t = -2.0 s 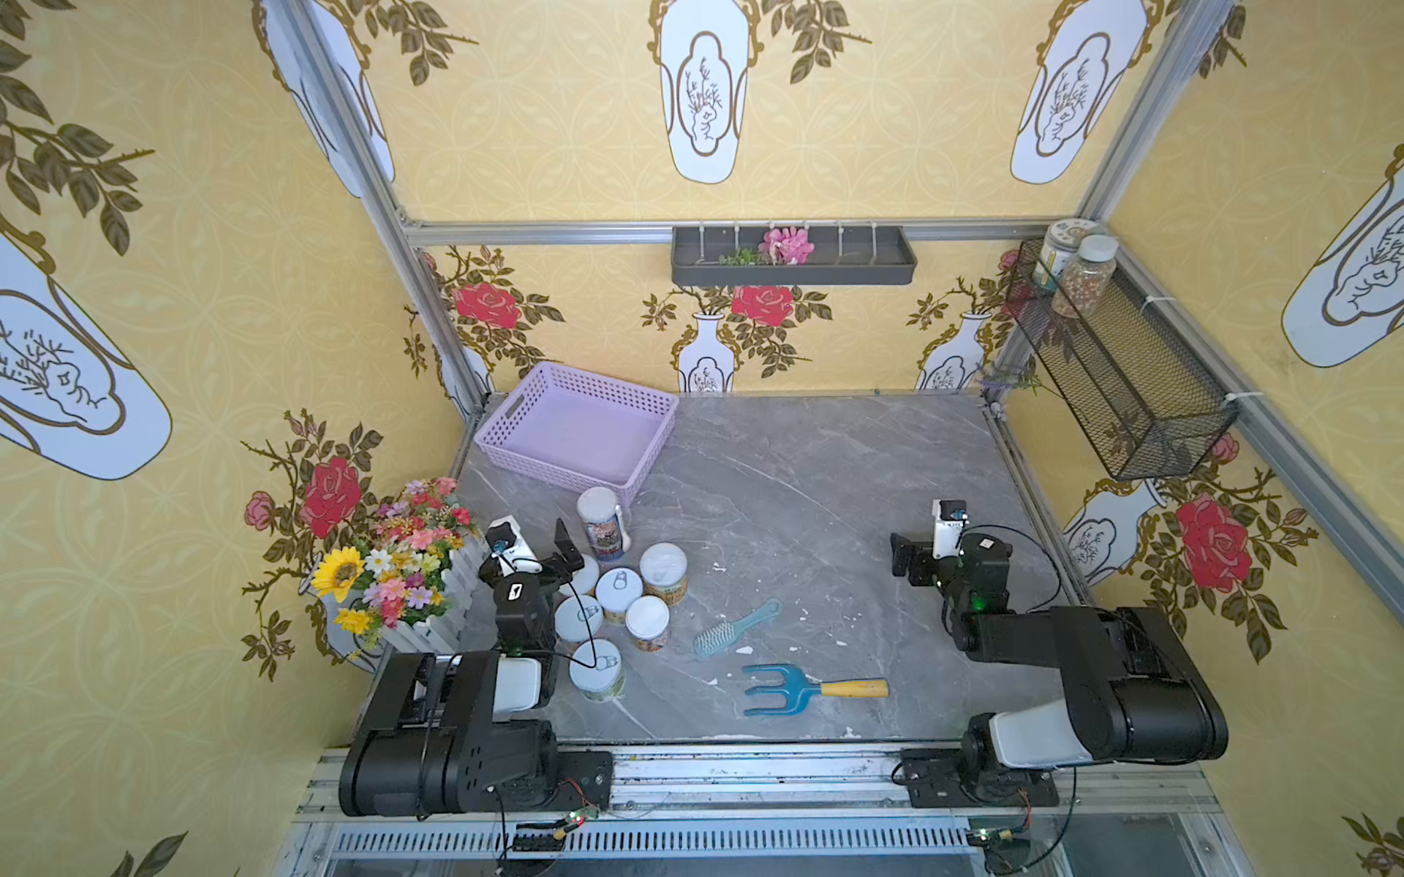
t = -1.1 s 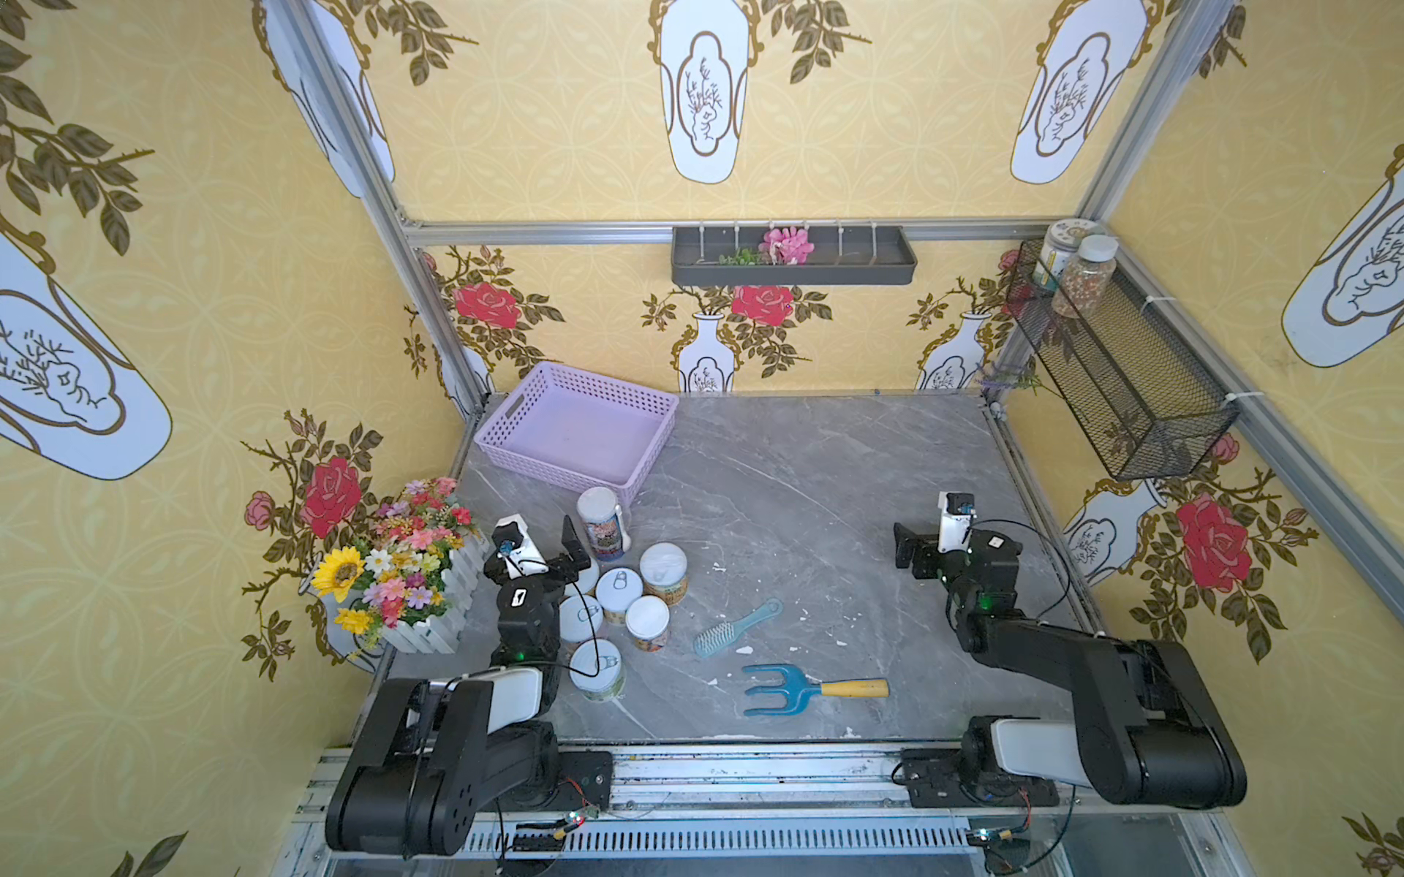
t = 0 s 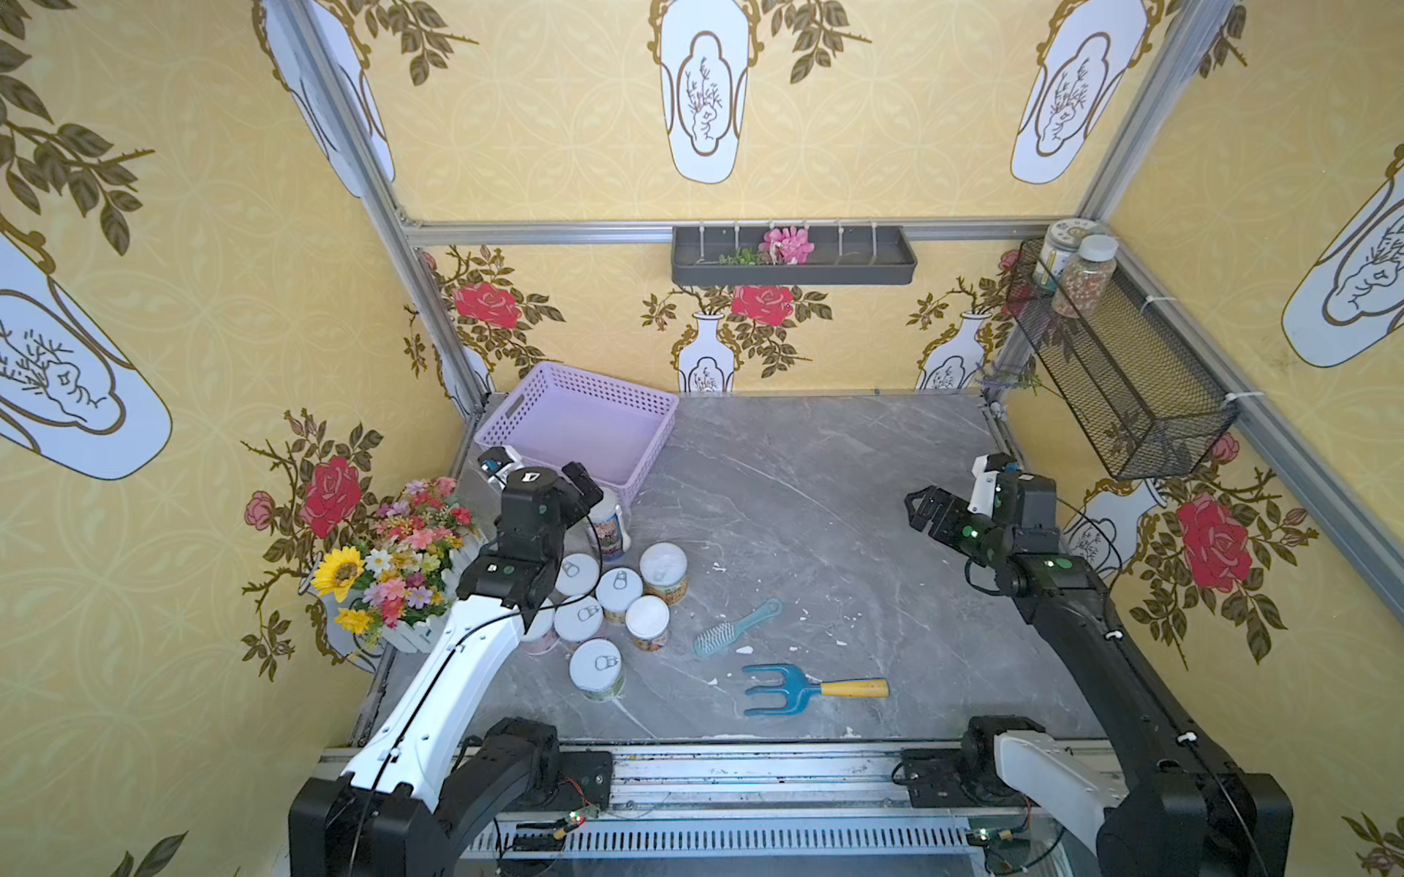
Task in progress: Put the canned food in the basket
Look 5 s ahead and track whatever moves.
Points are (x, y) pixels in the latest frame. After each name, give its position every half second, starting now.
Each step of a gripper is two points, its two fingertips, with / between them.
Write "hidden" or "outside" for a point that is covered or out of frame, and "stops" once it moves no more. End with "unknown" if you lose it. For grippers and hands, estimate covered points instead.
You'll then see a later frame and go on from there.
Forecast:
purple plastic basket: (577, 432) (577, 432) (577, 432) (577, 432) (582, 437) (629, 452) (690, 465) (733, 481) (744, 487) stops
robot's left gripper: (534, 501)/(581, 467) (570, 457)/(622, 435) (602, 451)/(652, 439) (623, 456)/(670, 450) (656, 462)/(702, 460) (714, 469)/(760, 472) (775, 488)/(821, 490) (824, 511)/(871, 515) (823, 471)/(873, 475) (689, 454)/(740, 445) (632, 471)/(682, 459)
robot's right gripper: (908, 498)/(953, 521) (827, 507)/(875, 515) (736, 542)/(785, 527) (745, 542)/(792, 530) (791, 524)/(838, 525) (831, 508)/(880, 520) (869, 519)/(916, 542) (900, 527)/(949, 557) (898, 533)/(947, 563) (837, 503)/(885, 518) (808, 492)/(855, 500)

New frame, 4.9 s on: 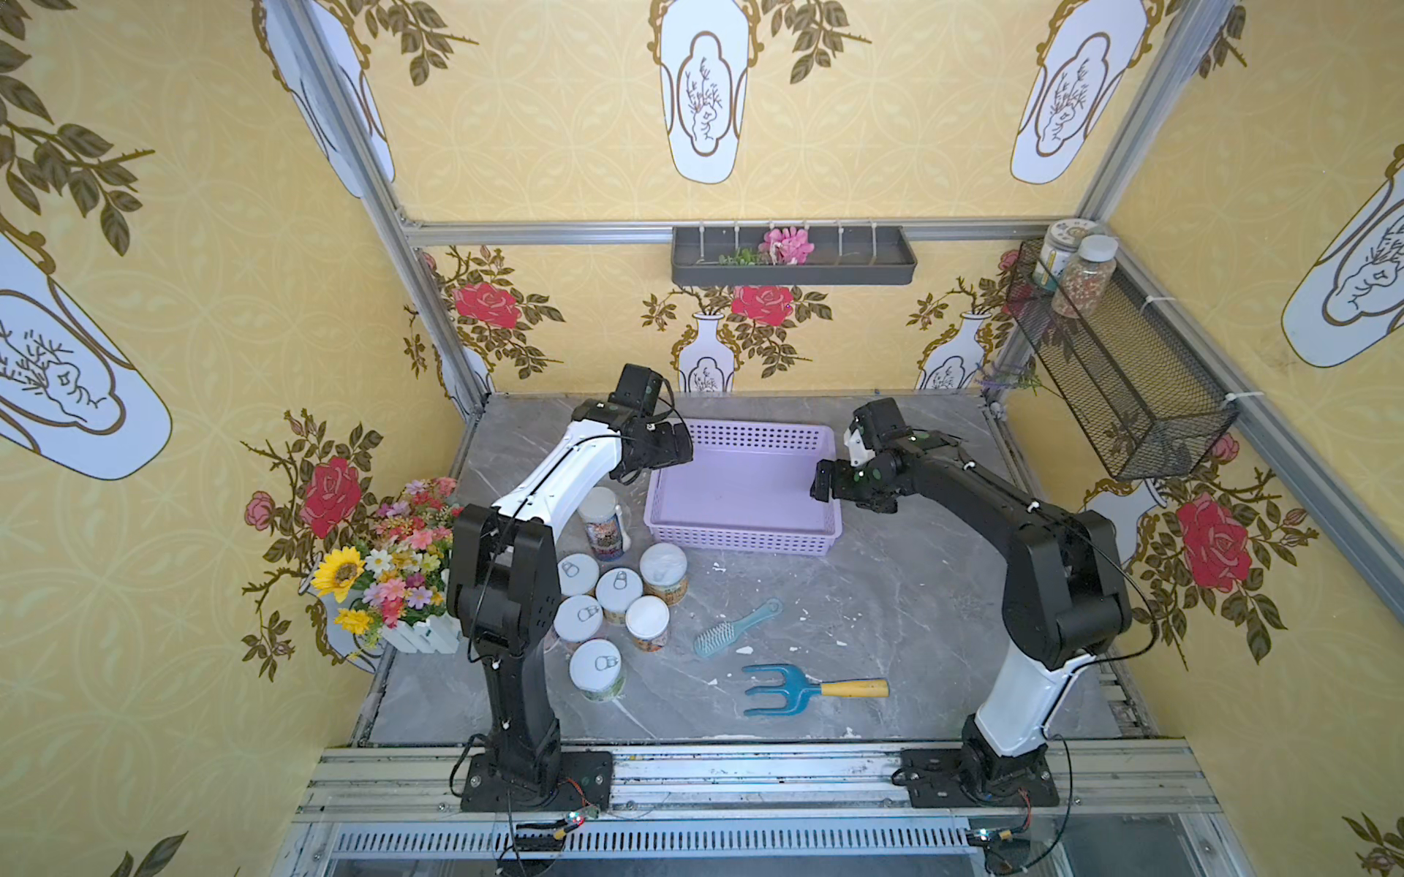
purple plastic basket: (744, 487) (749, 487) (772, 502) (792, 514) stops
robot's left gripper: (634, 464)/(684, 452) (650, 485)/(697, 474) (677, 495)/(725, 491) (698, 511)/(748, 509) (681, 485)/(734, 480) (621, 515)/(679, 500) (562, 521)/(618, 498) (567, 506)/(617, 477) (576, 524)/(620, 492) stops
robot's right gripper: (811, 493)/(859, 501) (797, 493)/(843, 501) (812, 518)/(859, 525) (838, 536)/(889, 544) (873, 524)/(930, 534) (789, 538)/(844, 527) (711, 552)/(759, 528) (716, 555)/(765, 532) (739, 546)/(782, 527) stops

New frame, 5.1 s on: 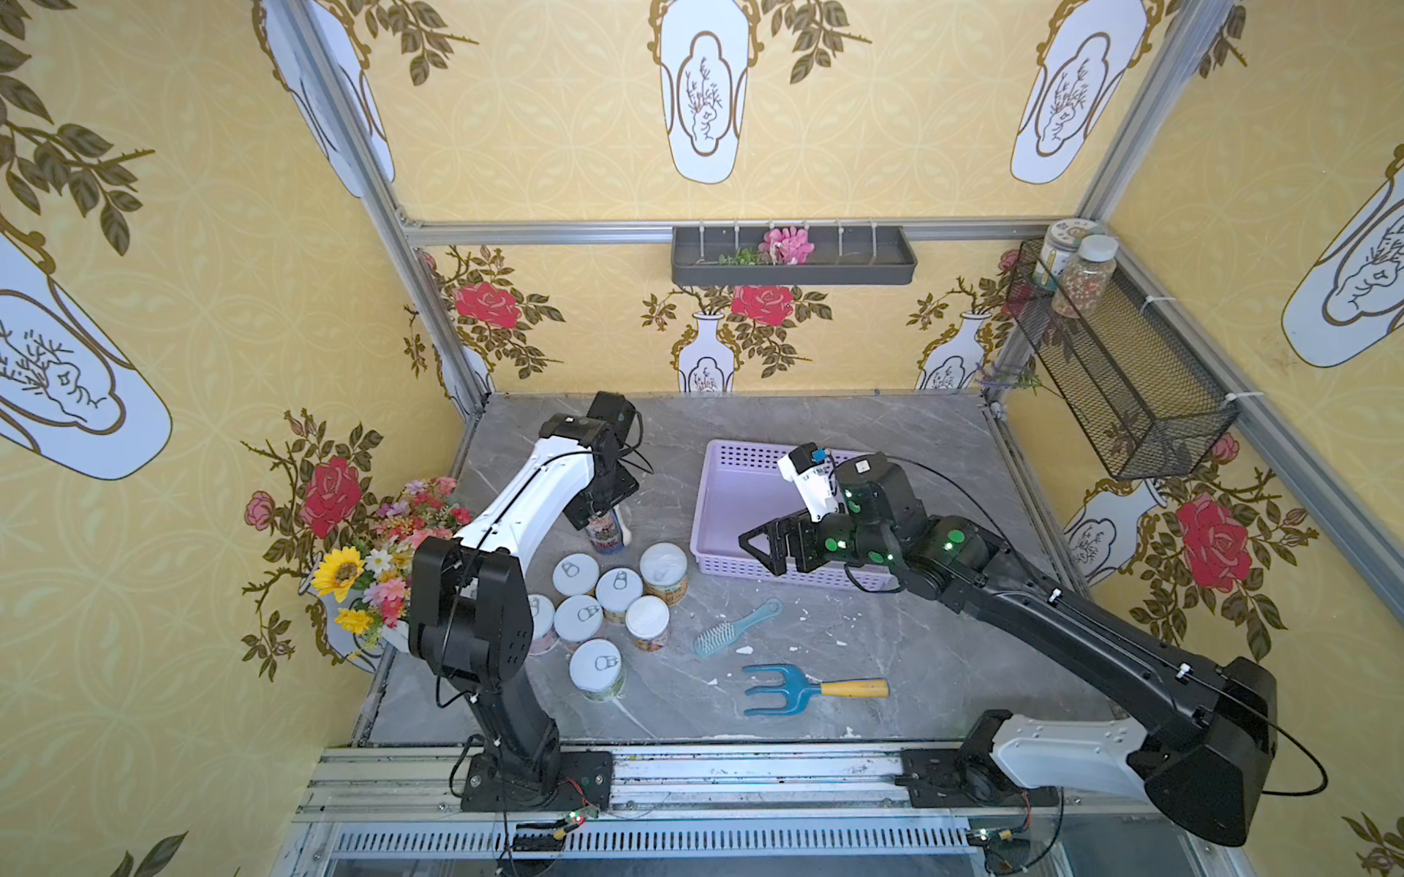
tall can with dark label: (603, 520) (641, 474) (709, 458) (735, 456) stops
robot's left gripper: (581, 519)/(615, 495) (614, 468)/(653, 450) (685, 447)/(727, 437) (714, 444)/(754, 441) (716, 445)/(754, 445) (714, 449)/(751, 451) (711, 447)/(748, 446) (707, 445)/(758, 439) (697, 426)/(752, 413) (616, 514)/(668, 487) (568, 569)/(602, 523)
robot's right gripper: (741, 541)/(783, 524) (771, 512)/(815, 506) (834, 508)/(888, 509) (841, 515)/(898, 517) (842, 517)/(899, 519) (848, 520)/(904, 522) (848, 521)/(905, 522) (851, 523)/(907, 524) (805, 551)/(859, 543) (709, 574)/(760, 552) (647, 578)/(696, 550)

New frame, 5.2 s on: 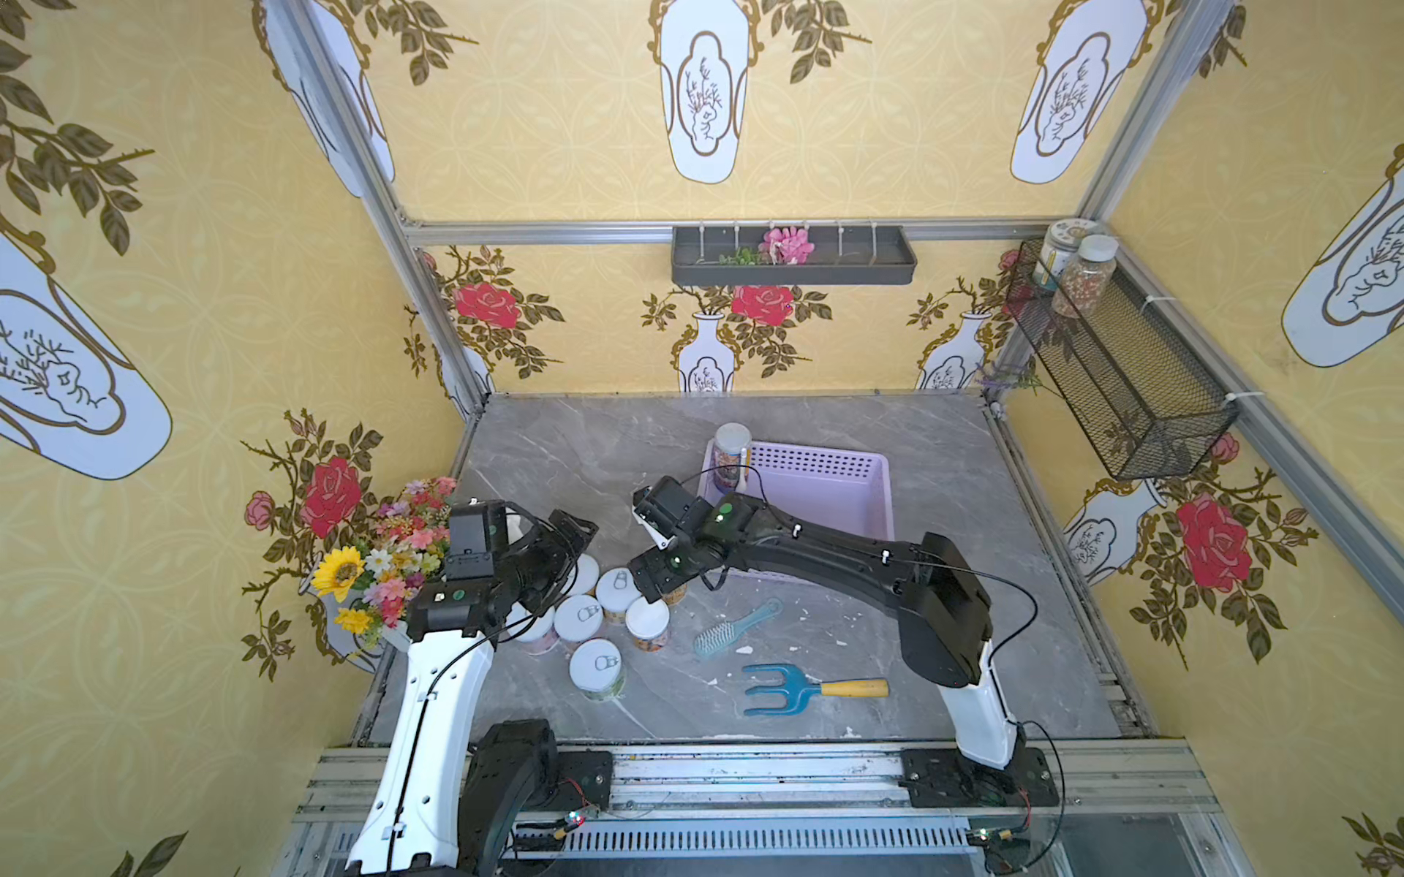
yellow can with white lid: (663, 574) (663, 574) (664, 574) (665, 574) (670, 561) (692, 528) (719, 508) (723, 503) stops
robot's left gripper: (565, 575)/(595, 527) (566, 577)/(595, 528) (566, 578)/(595, 530) (566, 579)/(595, 530) (551, 565)/(587, 519) (601, 565)/(642, 529) (641, 578)/(680, 548) stops
robot's right gripper: (638, 584)/(684, 556) (641, 582)/(686, 552) (638, 575)/(683, 547) (643, 573)/(680, 550) (636, 556)/(675, 533) (679, 520)/(720, 502) (700, 505)/(738, 485) (699, 504)/(735, 483) (708, 498)/(745, 481) stops

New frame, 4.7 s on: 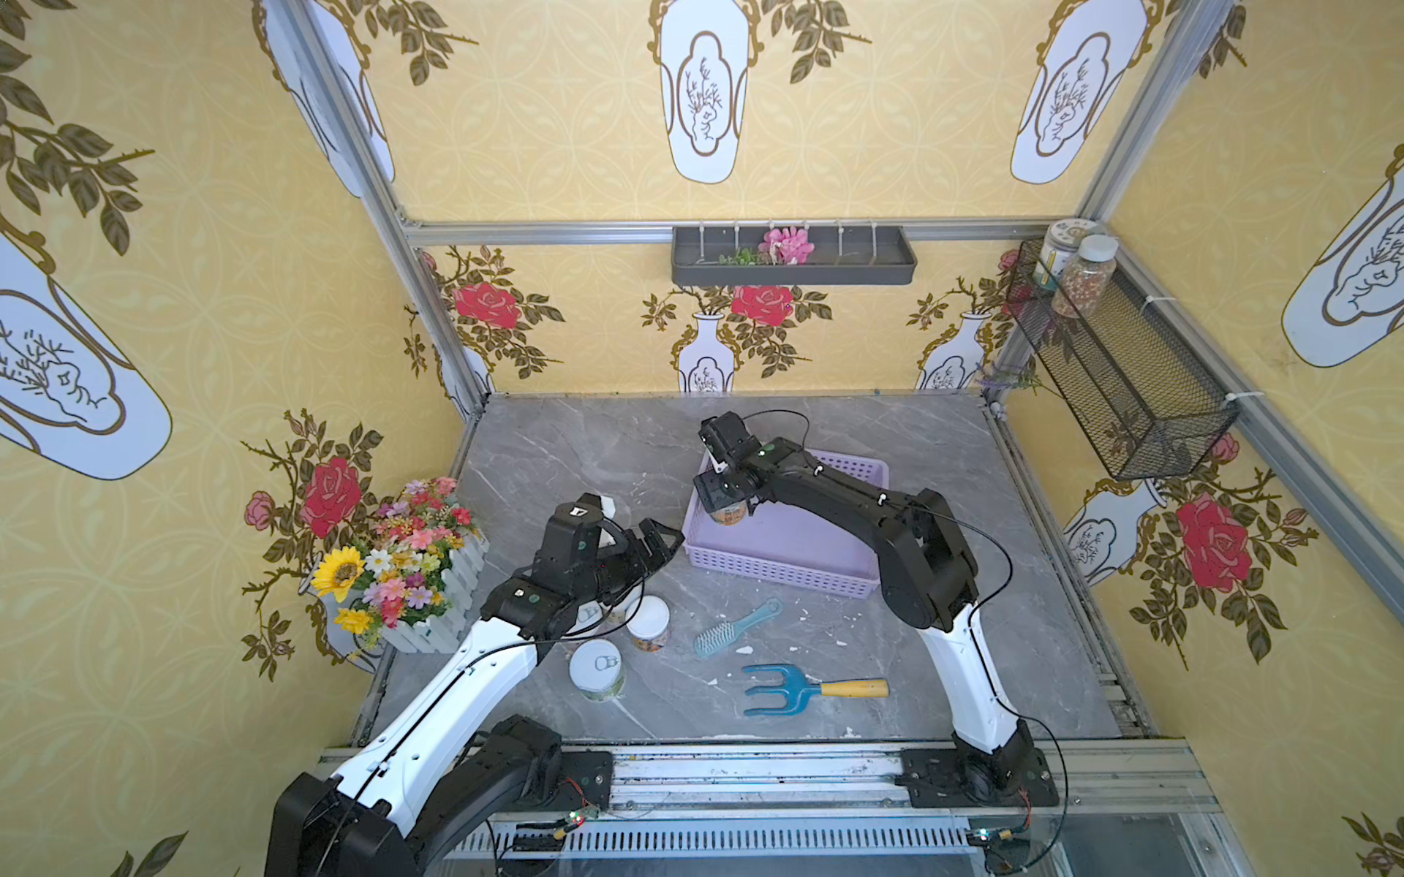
robot's left gripper: (646, 568)/(683, 537) (641, 570)/(679, 538) (610, 561)/(661, 530) (599, 577)/(653, 548) (604, 604)/(660, 576) (620, 629)/(677, 606) (625, 634)/(674, 614) (624, 630)/(672, 611) (627, 626)/(667, 611) (626, 620)/(668, 604) (648, 570)/(692, 556)
robot's right gripper: (706, 492)/(742, 477) (703, 491)/(748, 472) (707, 489)/(754, 470) (709, 530)/(756, 508) (719, 566)/(766, 546) (761, 562)/(803, 550) (771, 566)/(814, 554) (772, 565)/(815, 553) (771, 564)/(814, 552) (774, 561)/(816, 548) (780, 554)/(824, 542)

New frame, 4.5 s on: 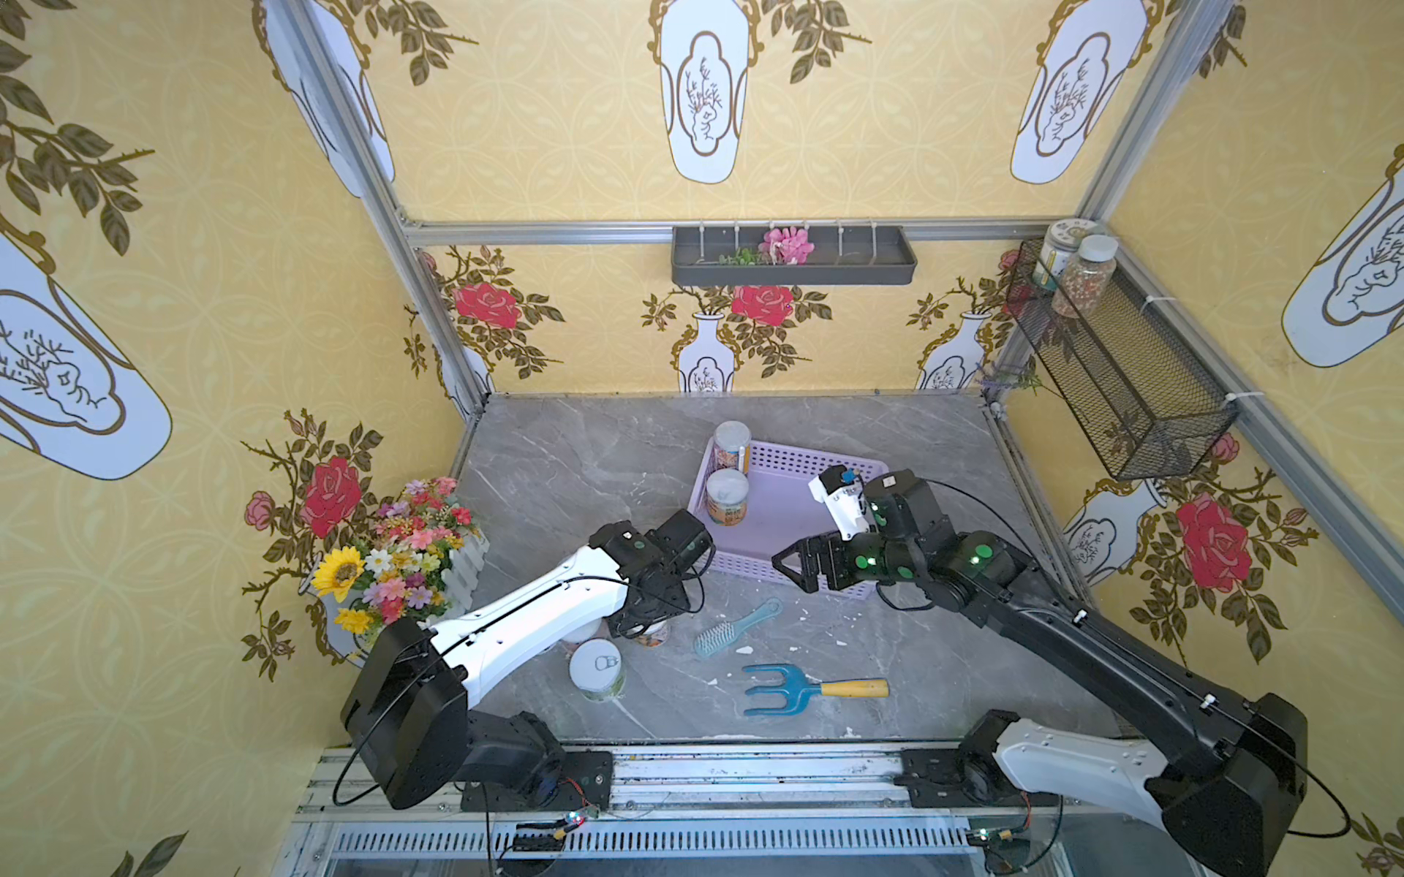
small orange can with white lid: (647, 618) hidden hidden hidden (744, 524) (730, 529) (720, 532) stops
robot's left gripper: (626, 620)/(668, 604) (648, 570)/(692, 556) (702, 518)/(745, 517) (717, 490)/(756, 499) (729, 507)/(766, 517) (714, 518)/(750, 529) (700, 524)/(736, 535) (698, 522)/(736, 533) (694, 509)/(743, 521) (674, 515)/(732, 513) (618, 554)/(672, 530)
robot's right gripper: (774, 561)/(816, 548) (780, 554)/(824, 542) (796, 559)/(839, 545) (815, 563)/(854, 553) (814, 571)/(853, 562) (813, 570)/(854, 559) (801, 570)/(843, 553) (803, 568)/(846, 552) (803, 571)/(847, 556) (771, 594)/(816, 572) (689, 628)/(733, 594)

